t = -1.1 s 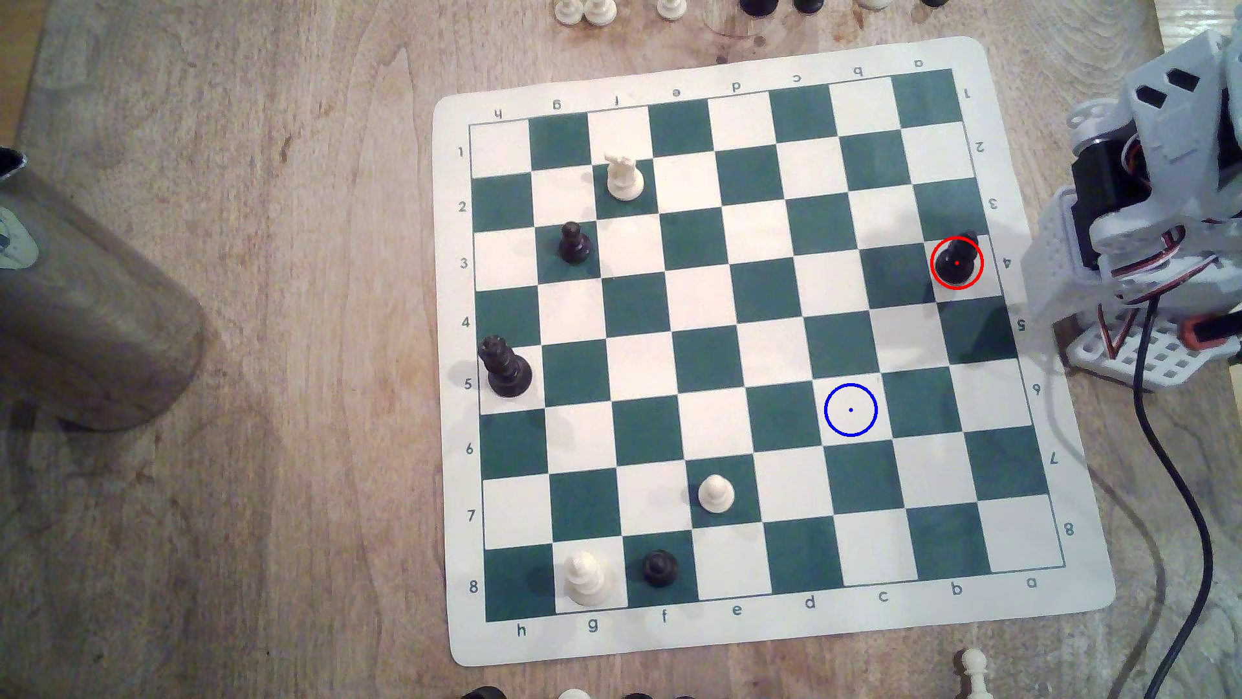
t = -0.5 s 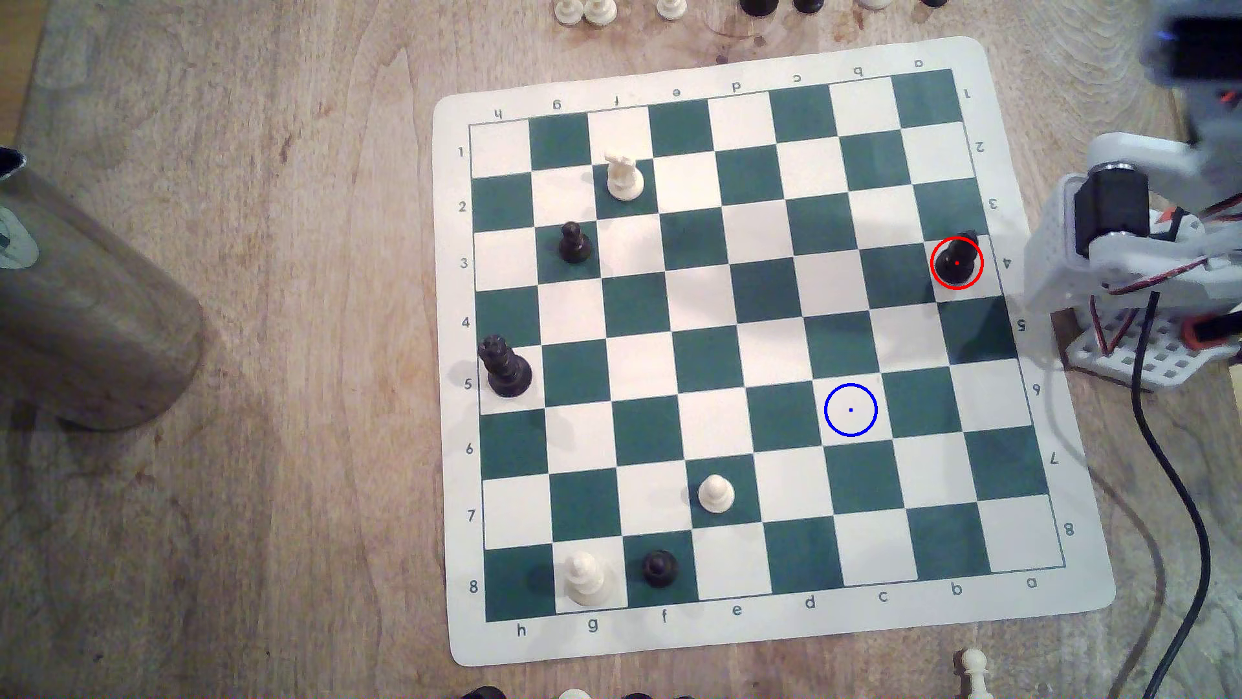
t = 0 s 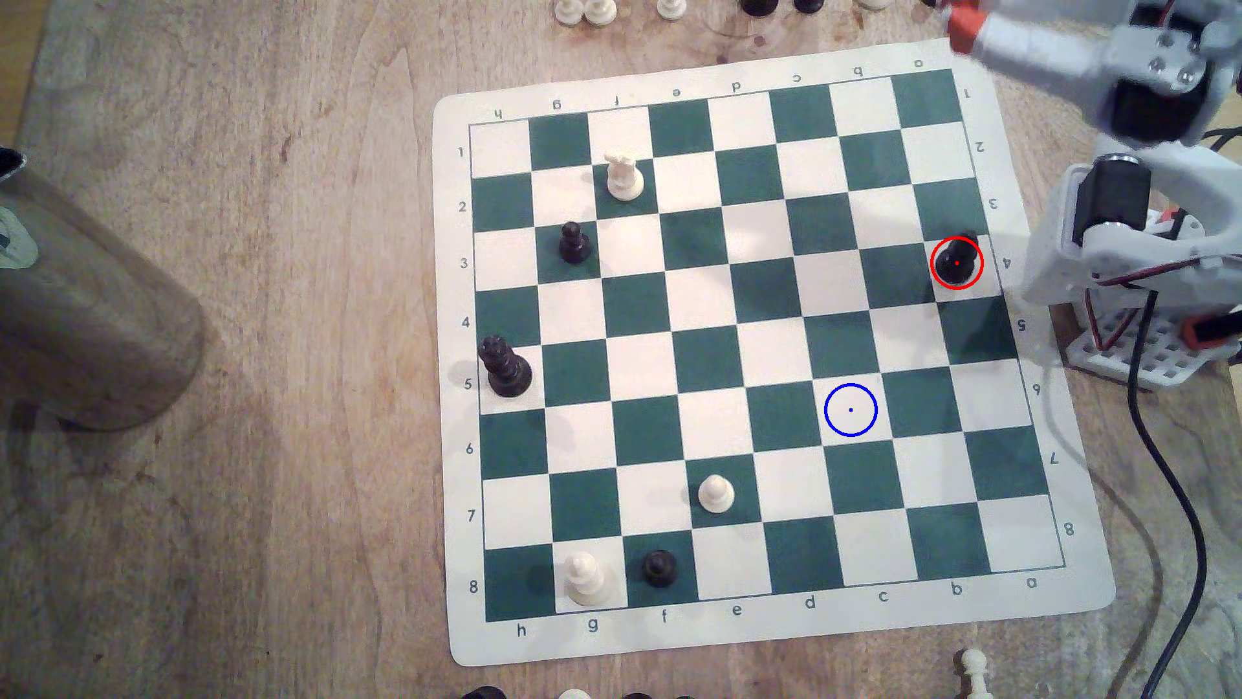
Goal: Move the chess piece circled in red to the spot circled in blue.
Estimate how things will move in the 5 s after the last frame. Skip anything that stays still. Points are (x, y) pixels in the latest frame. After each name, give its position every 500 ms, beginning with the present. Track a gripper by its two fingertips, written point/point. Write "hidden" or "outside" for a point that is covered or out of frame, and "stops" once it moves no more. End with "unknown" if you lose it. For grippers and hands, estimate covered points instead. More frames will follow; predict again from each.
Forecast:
black chess piece: (957, 258) (957, 258) (957, 258) (957, 258) (957, 258) (957, 258) (957, 258) (951, 261) (935, 269) (900, 306) (862, 367)
gripper: (925, 19)/(924, 22) (956, 161)/(956, 165) (971, 211)/(973, 244) (966, 226)/(967, 254) (964, 218)/(963, 246) (964, 225)/(963, 246) (960, 229)/(959, 248) (962, 234)/(962, 246) (970, 219)/(971, 231) (914, 281)/(917, 294) (874, 351)/(879, 364)

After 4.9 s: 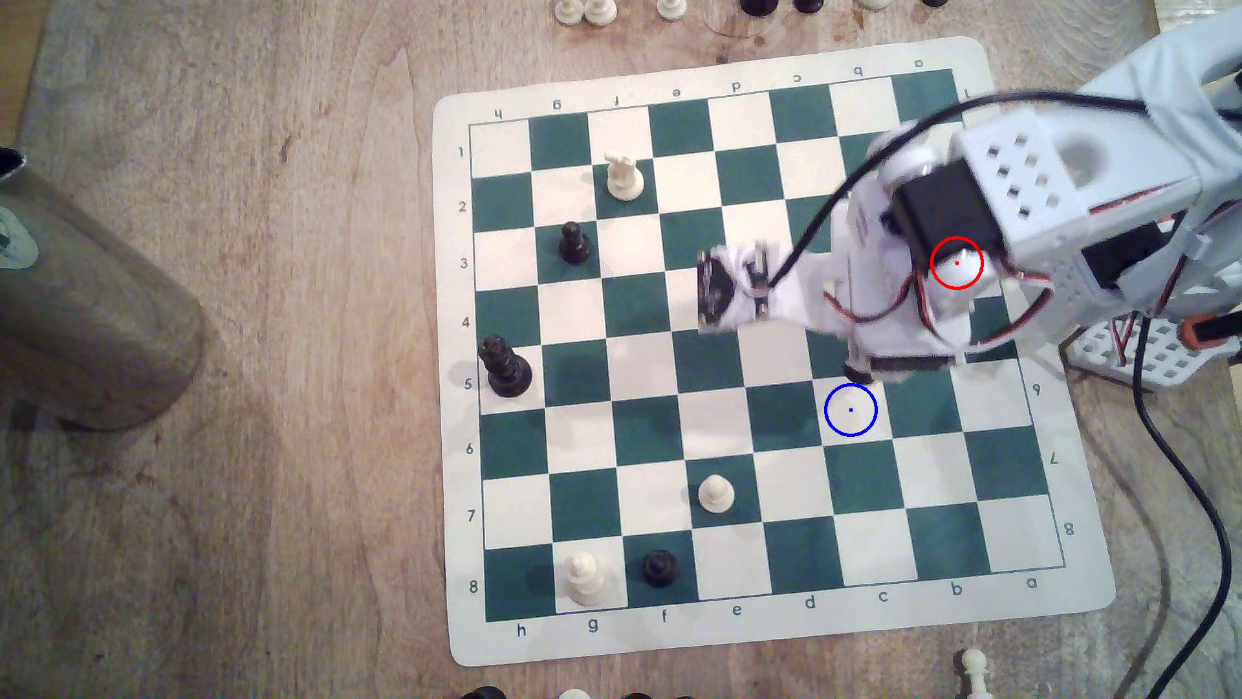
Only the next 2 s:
gripper: (873, 340)/(877, 353) (862, 379)/(867, 392) (863, 385)/(868, 397) (859, 387)/(864, 400) (858, 389)/(876, 443)

